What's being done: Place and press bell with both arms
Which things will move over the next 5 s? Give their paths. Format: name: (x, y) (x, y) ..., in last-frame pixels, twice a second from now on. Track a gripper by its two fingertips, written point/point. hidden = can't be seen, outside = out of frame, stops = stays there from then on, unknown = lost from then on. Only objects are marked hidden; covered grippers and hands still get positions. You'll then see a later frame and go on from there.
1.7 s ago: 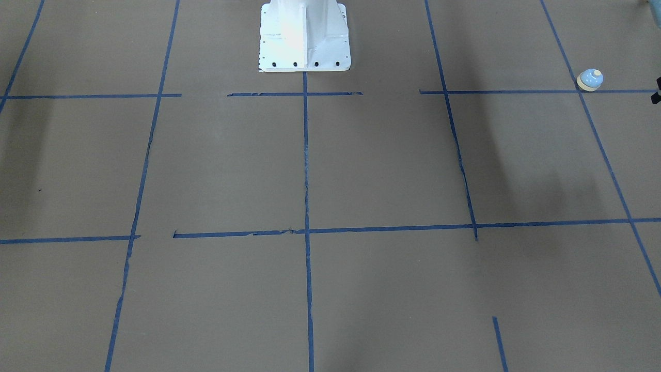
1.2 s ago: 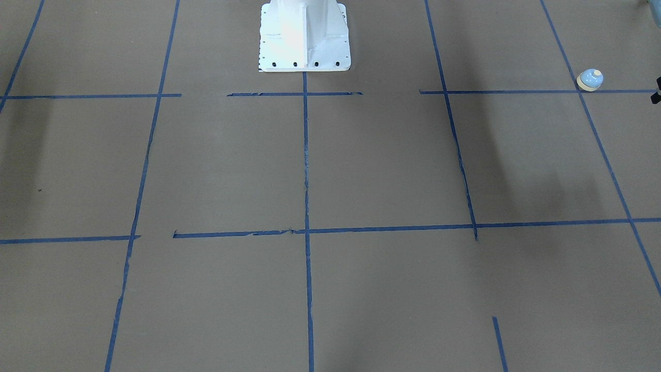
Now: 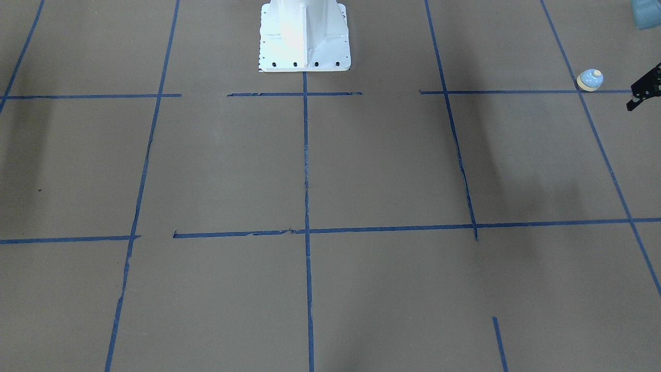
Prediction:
light blue call bell: (590, 80) (590, 80) (590, 80) (590, 80) (590, 80) (591, 80) (592, 80) (595, 86) (598, 94) (540, 115) (482, 136)
robot's left gripper: (657, 115)/(621, 109) (618, 93)/(586, 88) (606, 85)/(577, 79) (605, 83)/(575, 77) (605, 82)/(575, 76) (605, 82)/(576, 76) (604, 83)/(577, 78) (599, 86)/(579, 82) (604, 98)/(583, 94) (593, 113)/(569, 110) (535, 136)/(508, 134)

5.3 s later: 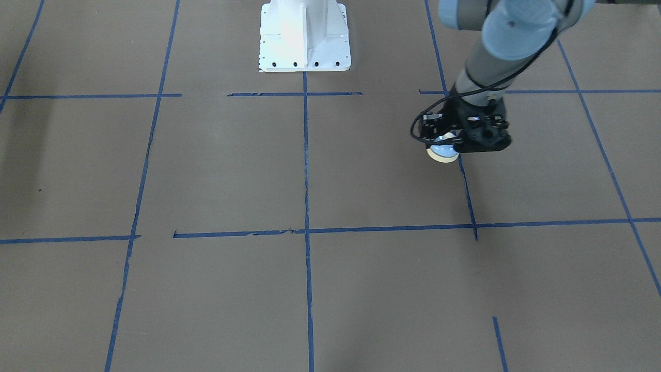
light blue call bell: (443, 150) (383, 170) (324, 191) (307, 201) (312, 206) (317, 211) stops
robot's left gripper: (460, 144)/(432, 145) (369, 168)/(342, 172) (321, 192)/(296, 197) (320, 192)/(291, 197) (330, 193)/(292, 200) (400, 196)/(360, 199) (537, 188)/(494, 182) (651, 167)/(607, 159) outside/(628, 145) outside/(625, 143) outside/(624, 143)
robot's right gripper: outside outside outside outside outside outside outside (66, 151)/(19, 155) (225, 160)/(183, 158) (319, 189)/(279, 184) (327, 205)/(303, 202)

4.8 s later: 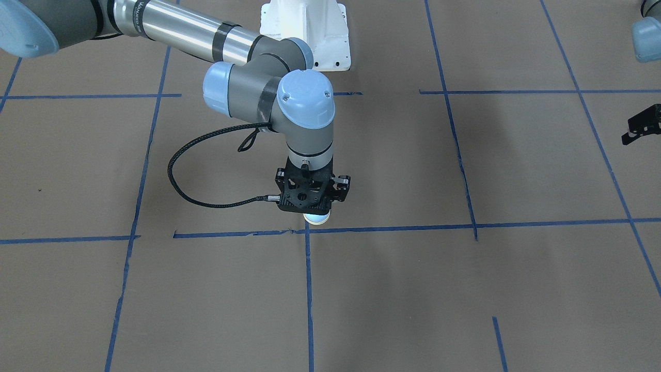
robot's left gripper: outside/(624, 143) outside/(624, 143) outside/(624, 144) outside/(624, 144) outside/(624, 143) outside/(624, 144) outside/(628, 139) outside/(660, 120) outside outside outside
robot's right gripper: (332, 204)/(297, 199) (316, 202)/(313, 202) (314, 202)/(314, 202) (315, 204)/(315, 204) (315, 207)/(315, 207) (321, 204)/(321, 204) (294, 214)/(281, 212) (193, 213)/(145, 214) (54, 204)/outside outside outside

